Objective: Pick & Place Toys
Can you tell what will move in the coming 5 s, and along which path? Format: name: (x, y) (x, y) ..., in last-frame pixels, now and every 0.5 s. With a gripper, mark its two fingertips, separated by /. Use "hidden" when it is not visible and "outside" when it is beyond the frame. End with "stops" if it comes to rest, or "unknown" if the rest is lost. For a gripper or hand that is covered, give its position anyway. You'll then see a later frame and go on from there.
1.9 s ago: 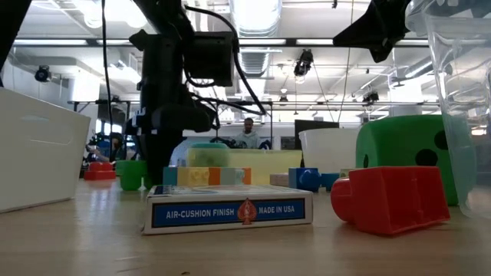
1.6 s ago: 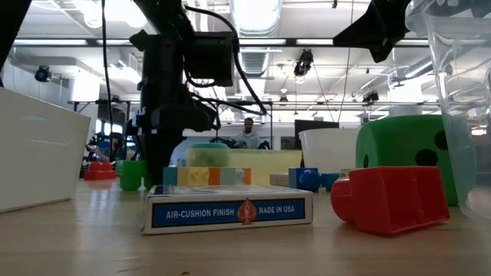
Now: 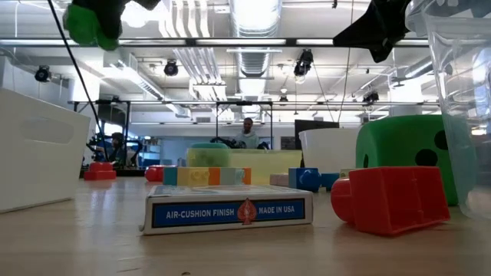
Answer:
green toy block: (91, 25) (48, 3) hidden hidden hidden hidden hidden hidden hidden hidden hidden
robot's left gripper: (111, 41)/(111, 41) (64, 8)/(64, 7) outside outside outside outside outside outside outside outside outside

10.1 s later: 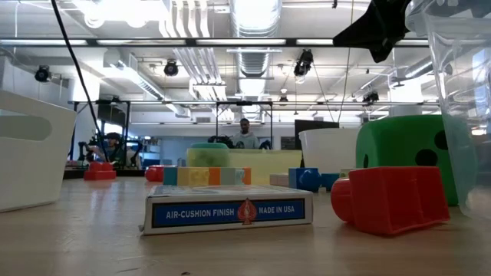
orange toy block: hidden hidden (9, 6) (11, 17) hidden hidden hidden hidden (2, 126) stops
robot's left gripper: outside outside outside (3, 15)/outside outside outside outside (3, 143)/outside (10, 144)/outside (12, 145)/outside (3, 145)/outside

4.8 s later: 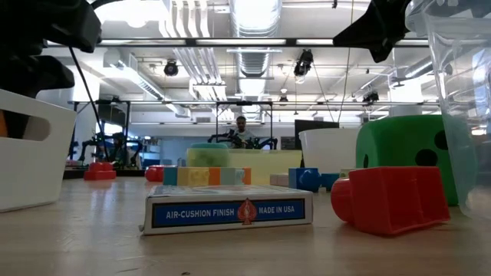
robot's left gripper: (8, 145)/outside (7, 142)/outside (11, 143)/outside (12, 131)/outside (72, 53)/outside (134, 104)/(112, 64) (172, 141)/(158, 122) (187, 181)/(179, 182) (189, 181)/(182, 181) (189, 185)/(192, 177) (192, 184)/(200, 175)

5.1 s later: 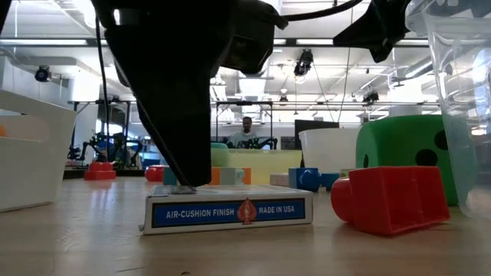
playing card box: (228, 208) (228, 208) (229, 206) (226, 191) (181, 65) hidden hidden hidden hidden hidden hidden
robot's left gripper: (190, 185)/(195, 175) (200, 191)/(187, 198) (194, 211)/(182, 232) (169, 210)/(152, 215) (151, 71)/outside outside outside outside outside outside outside
robot's right gripper: (333, 42)/(333, 43) (333, 42)/(333, 43) (333, 42)/(333, 43) (333, 42)/(333, 43) (313, 19)/(313, 21) outside outside outside outside outside outside

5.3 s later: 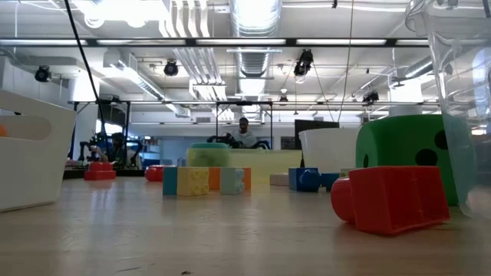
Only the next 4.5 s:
robot's left gripper: outside outside outside outside (112, 8)/outside outside outside (116, 9)/outside (118, 4)/outside (109, 2)/outside

